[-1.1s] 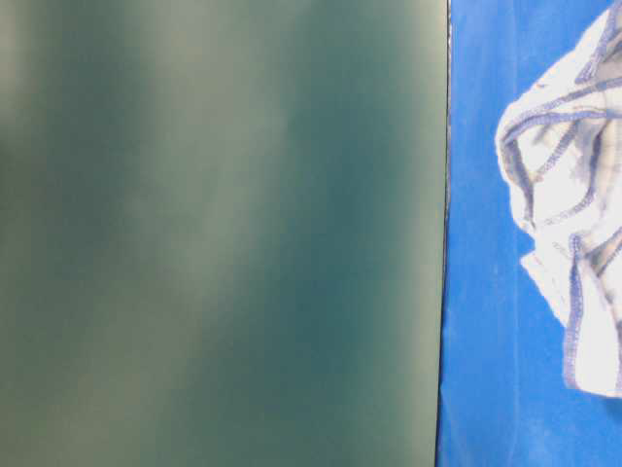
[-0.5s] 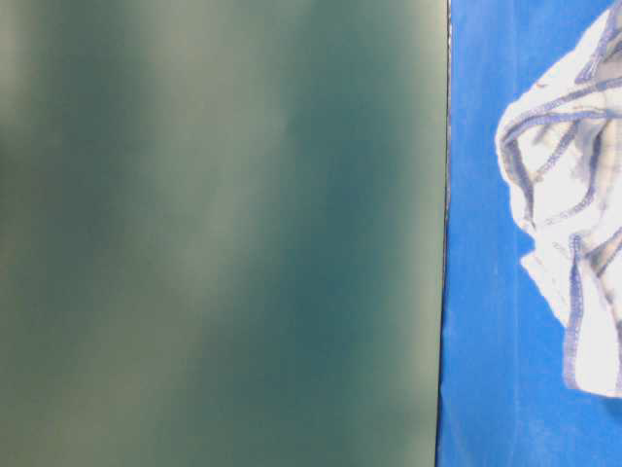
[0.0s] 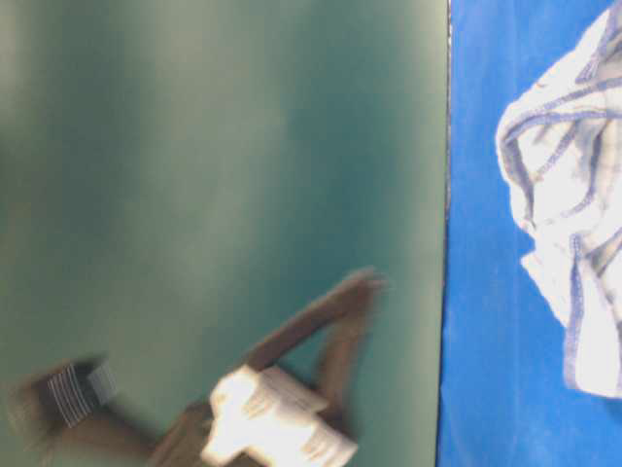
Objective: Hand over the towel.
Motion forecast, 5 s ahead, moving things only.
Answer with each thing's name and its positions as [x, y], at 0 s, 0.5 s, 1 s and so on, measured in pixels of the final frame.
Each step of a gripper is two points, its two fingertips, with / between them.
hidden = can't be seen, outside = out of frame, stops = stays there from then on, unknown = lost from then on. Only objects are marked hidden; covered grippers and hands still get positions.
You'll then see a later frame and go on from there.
white towel with blue stripes: [577, 199] [579, 201] [502, 198] [312, 182] [251, 197] [251, 199] [252, 202] [247, 211] [242, 221] [239, 206] [246, 108]
left gripper: [381, 280]/[369, 271] [591, 264]/[580, 263] [503, 268]/[494, 268] [223, 262]/[217, 265] [146, 263]/[145, 267] [142, 263]/[141, 267] [141, 264]/[139, 267] [139, 269]/[134, 271] [137, 274]/[128, 275] [131, 299]/[124, 295] [107, 396]/[124, 367]
right gripper: outside outside outside outside outside outside [218, 153]/[229, 146] [209, 177]/[218, 170] [201, 201]/[208, 194] [194, 219]/[199, 212] outside

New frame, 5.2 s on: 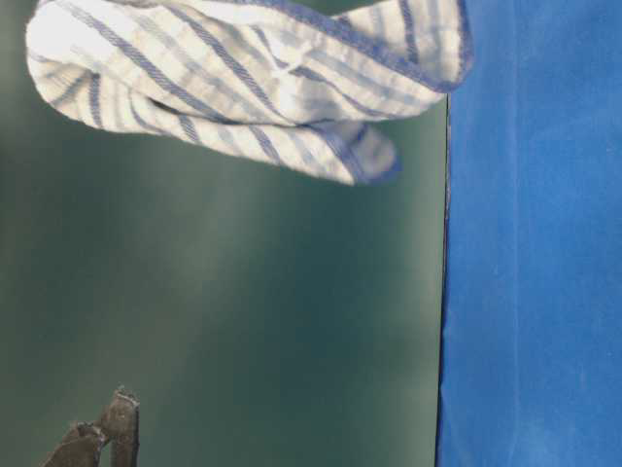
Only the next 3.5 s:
white towel with blue stripes: [248, 73] [430, 169] [531, 212] [542, 218] stops
right gripper: outside [554, 187]/[546, 185] [580, 185]/[572, 183] [571, 184]/[563, 180] [368, 145]/[359, 139] [169, 83]/[167, 84] [152, 41]/[167, 56] outside

